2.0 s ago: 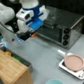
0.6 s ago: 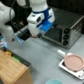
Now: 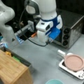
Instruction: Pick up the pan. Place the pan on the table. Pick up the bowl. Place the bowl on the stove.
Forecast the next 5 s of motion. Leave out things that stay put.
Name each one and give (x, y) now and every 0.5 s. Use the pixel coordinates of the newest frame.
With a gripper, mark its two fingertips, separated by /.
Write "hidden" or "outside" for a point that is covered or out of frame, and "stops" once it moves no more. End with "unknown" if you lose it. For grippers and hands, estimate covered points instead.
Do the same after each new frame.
gripper: (48, 43)/(56, 36) (52, 47)/(59, 40) (54, 48)/(61, 41) (56, 51)/(63, 44) (57, 53)/(63, 46) (57, 55)/(64, 48) (59, 59)/(66, 52) (60, 59)/(67, 52) (60, 59)/(66, 52) (59, 59)/(65, 52) (58, 59)/(64, 52)

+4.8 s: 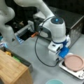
pink pan with white handle: (73, 62) (73, 62) (72, 62) (72, 62) (71, 61) (71, 60) (68, 60) (64, 58) (59, 57) (54, 56) (49, 55)
gripper: (58, 59)/(64, 52) (58, 59)/(64, 52) (60, 57)/(62, 55) (60, 56)/(62, 55) (60, 56)/(62, 54) (58, 54)/(60, 52) (55, 54)/(56, 52) (52, 53)/(53, 51) (47, 51)/(48, 49) (43, 50)/(44, 48) (38, 49)/(40, 48)

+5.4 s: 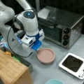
pink pan with white handle: (45, 55) (45, 56) (46, 57) (47, 58) (47, 58) stops
gripper: (35, 49)/(37, 48) (35, 50)/(37, 49) (37, 52)/(38, 51) (37, 53)/(38, 51) (37, 53)/(38, 52) (35, 56)/(40, 51) (35, 56)/(41, 50) (35, 54)/(41, 47) (33, 51)/(40, 45) (33, 50)/(41, 43) (35, 48)/(43, 41)

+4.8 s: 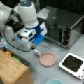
gripper: (35, 48)/(42, 42) (36, 46)/(44, 39) (37, 44)/(45, 37) (38, 46)/(47, 38) (38, 50)/(48, 42) (39, 64)/(49, 54) (40, 74)/(50, 63) (42, 83)/(51, 72) outside/(52, 80) outside outside

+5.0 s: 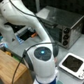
teal bowl: (55, 83) (55, 83) (55, 83) (55, 83) (55, 83) (55, 83) (55, 83) (55, 83) (55, 83) (56, 82) (58, 80)

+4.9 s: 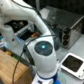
teal bowl: (57, 81) (62, 77) (70, 70) (74, 66) (77, 63) (79, 61) (79, 61) (78, 61) (77, 61) (77, 62) (76, 61)
gripper: outside outside (62, 77)/(62, 77) (69, 69)/(69, 69) (70, 67)/(70, 67) (72, 64)/(73, 64) (72, 65)/(73, 65) (72, 66)/(72, 65) (72, 66)/(72, 65) (71, 66)/(71, 66) (70, 67)/(70, 66)

